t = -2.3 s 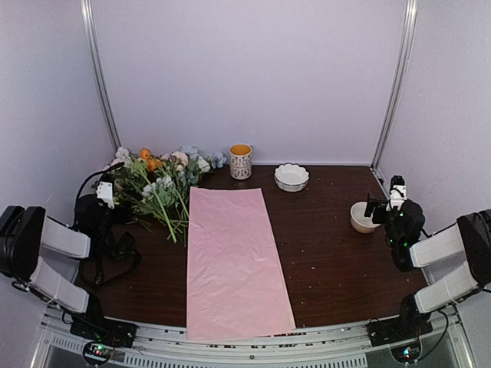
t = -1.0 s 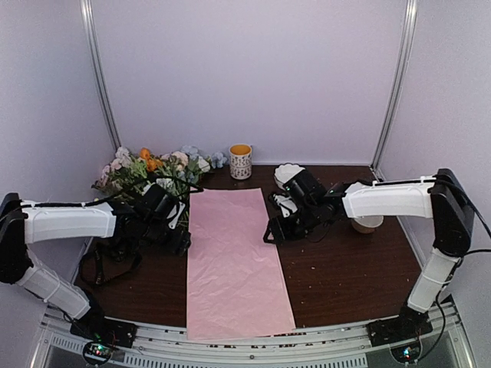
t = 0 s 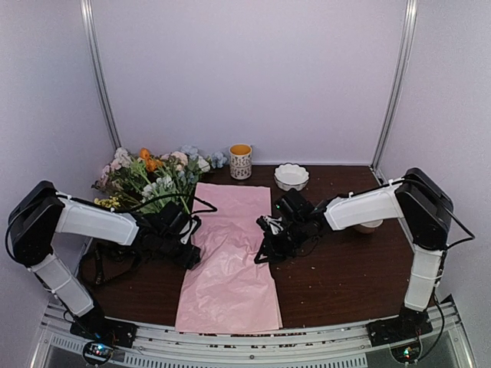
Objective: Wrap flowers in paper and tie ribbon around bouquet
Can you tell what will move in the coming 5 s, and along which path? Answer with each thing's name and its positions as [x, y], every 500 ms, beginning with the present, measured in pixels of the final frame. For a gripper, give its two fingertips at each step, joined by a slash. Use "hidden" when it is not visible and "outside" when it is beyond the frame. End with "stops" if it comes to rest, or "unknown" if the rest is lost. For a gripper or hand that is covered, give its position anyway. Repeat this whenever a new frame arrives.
pink wrapping paper: [229, 260] [221, 248] [213, 234] [213, 237] [219, 240] [227, 249] [236, 256] [237, 255] [229, 253] [227, 254] [230, 259]
robot's left gripper: [182, 252]/[199, 261] [175, 213]/[196, 231] [203, 246]/[210, 287] [208, 242]/[214, 283] [212, 246]/[213, 246] [210, 212]/[211, 213] [209, 211]/[210, 212] [202, 200]/[202, 200] [196, 198]/[196, 198] [173, 195]/[173, 195] [144, 253]/[144, 252]
robot's right gripper: [256, 262]/[257, 262] [247, 231]/[247, 231] [238, 208]/[239, 208] [239, 207]/[239, 207] [241, 206]/[244, 207] [267, 222]/[287, 229] [303, 241]/[326, 252] [296, 243]/[314, 256] [270, 226]/[283, 240] [281, 216]/[302, 223] [312, 229]/[339, 227]

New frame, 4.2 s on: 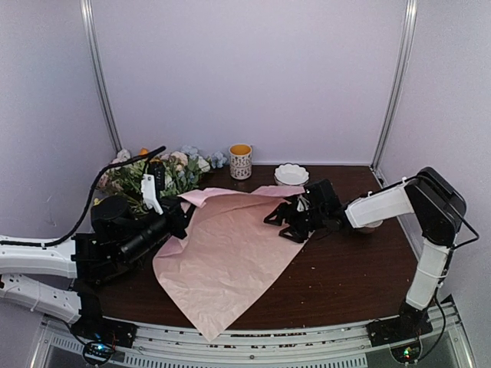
pink wrapping paper: [226, 251] [228, 257] [231, 262] [234, 267] [234, 267] [250, 269] [269, 270] stops
white flower stem: [142, 184] [142, 184] [142, 184] [142, 184] [142, 184] [142, 184] [142, 184] [142, 184] [142, 184] [144, 183] [148, 152]
robot's left gripper: [198, 194]/[198, 194] [154, 226]/[154, 226] [143, 266]/[143, 266] [131, 259]/[150, 239] [120, 227]/[149, 218] [125, 223]/[155, 219] [133, 210]/[161, 206] [139, 210]/[164, 205] [145, 205]/[166, 197] [166, 205]/[171, 203] [154, 190]/[156, 190]
robot's right gripper: [266, 220]/[280, 233] [302, 225]/[327, 227] [317, 229]/[344, 226] [310, 250]/[336, 249] [312, 239]/[318, 240] [325, 219]/[325, 219] [340, 212]/[340, 212] [332, 211]/[338, 202] [332, 183]/[352, 170] [323, 201]/[343, 190] [318, 197]/[338, 186]

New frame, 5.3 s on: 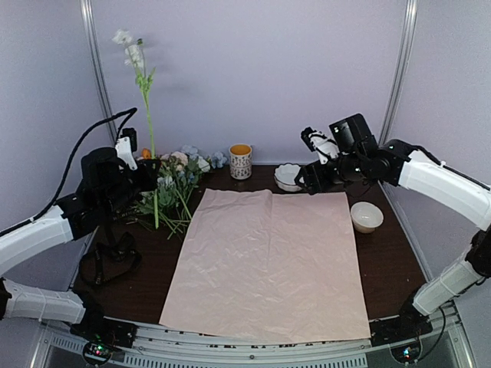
pink wrapping paper: [269, 268] [269, 268] [269, 268] [269, 268] [267, 268] [262, 268] stops
white flower stem: [143, 107] [200, 107] [242, 114] [261, 131] [268, 151] [265, 173] [260, 193] [252, 210] [245, 225] stops
robot's left gripper: [157, 163]/[158, 162] [205, 169]/[206, 169] [228, 188]/[229, 189] [194, 204]/[216, 211] [175, 253]/[197, 251] [188, 256]/[188, 256] [189, 220]/[189, 220] [181, 203]/[200, 213] [129, 201]/[138, 198] [154, 204]/[160, 201] [155, 215]/[163, 212]
robot's right gripper: [296, 182]/[315, 173] [237, 157]/[250, 155] [224, 151]/[226, 151] [258, 170]/[259, 170] [283, 195]/[284, 195] [290, 203]/[291, 203] [264, 227]/[265, 226] [255, 234]/[265, 232] [263, 225]/[274, 221] [269, 231]/[279, 227] [272, 235]/[281, 231]

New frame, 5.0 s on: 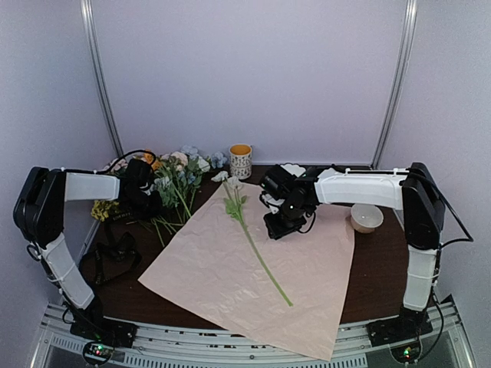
peach rose stem: [137, 189] [139, 189] [141, 189] [143, 191] [144, 189] [128, 165] [185, 116] [243, 88] [258, 110] [266, 183] [269, 203]
pink peony stem: [130, 186] [130, 186] [130, 186] [130, 186] [133, 185] [139, 192] stops
robot's left gripper: [155, 215]/[163, 212] [145, 218]/[155, 215] [156, 226]/[164, 223] [159, 229]/[167, 227] [163, 232]/[164, 231] [138, 212]/[139, 211] [156, 171]/[157, 172] [225, 195]/[226, 196] [227, 197]/[231, 202] [161, 199]/[176, 195] [147, 220]/[160, 215]
robot's right gripper: [272, 235]/[281, 231] [272, 237]/[282, 232] [274, 239]/[283, 235] [275, 241]/[285, 237] [277, 244]/[286, 239] [277, 244]/[286, 239] [258, 218]/[268, 214] [218, 150]/[231, 150] [230, 156]/[230, 156] [283, 229]/[284, 229] [286, 249]/[300, 241]

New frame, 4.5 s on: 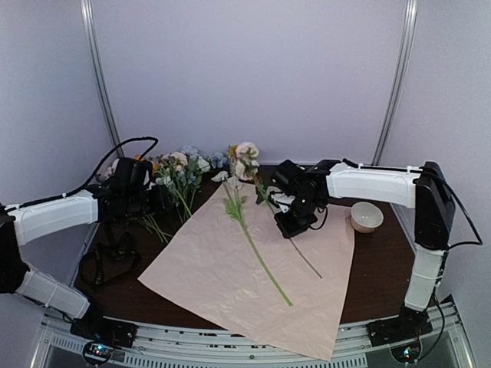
peach rose stem: [266, 194] [269, 204] [273, 214] [275, 220] stops
pink peony stem: [137, 192] [137, 192] [138, 192] [154, 178] [196, 142] [238, 107] [253, 139] [257, 185] [258, 210] [259, 230] [259, 230]
robot's left gripper: [158, 202]/[174, 198] [148, 221]/[160, 216] [154, 223]/[160, 221] [146, 214]/[147, 214] [144, 157]/[145, 157] [219, 182]/[219, 183] [217, 181]/[232, 194] [136, 209]/[157, 202] [129, 222]/[138, 217] [132, 205]/[143, 199] [130, 213]/[139, 207]
robot's right gripper: [285, 235]/[286, 234] [287, 249]/[300, 241] [288, 248]/[302, 239] [288, 246]/[302, 238] [260, 207]/[272, 201] [220, 143]/[231, 143] [239, 151]/[240, 151] [271, 232]/[276, 230] [271, 230]/[283, 225] [278, 232]/[288, 227] [286, 229]/[296, 223]

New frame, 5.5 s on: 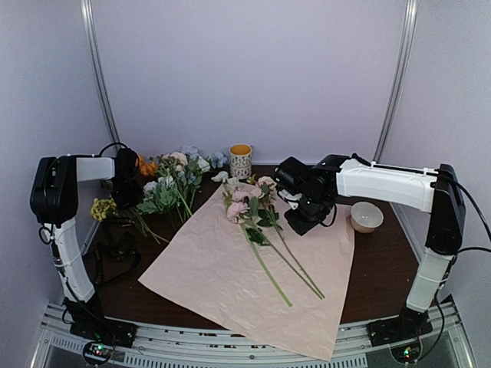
pink two-bloom flower stem: [120, 192] [121, 196] [121, 199] [121, 199] [121, 199] [121, 199] [122, 197] [123, 197] [115, 163] [145, 103] [208, 88]
robot's left gripper: [132, 205]/[133, 205] [117, 138]/[117, 138] [126, 137]/[128, 136] [129, 216]/[141, 210] [135, 228]/[140, 226] [119, 203]/[129, 196] [126, 209]/[133, 204] [129, 205]/[131, 204] [122, 187]/[123, 186] [154, 124]/[155, 123] [230, 133]/[230, 133]
robot's right gripper: [297, 230]/[306, 224] [295, 220]/[304, 214] [275, 174]/[287, 169] [277, 192]/[288, 186] [278, 194]/[289, 188] [280, 195]/[291, 189] [283, 197]/[294, 190] [285, 199]/[296, 191] [288, 197]/[299, 190] [264, 178]/[276, 170] [227, 173]/[240, 164]

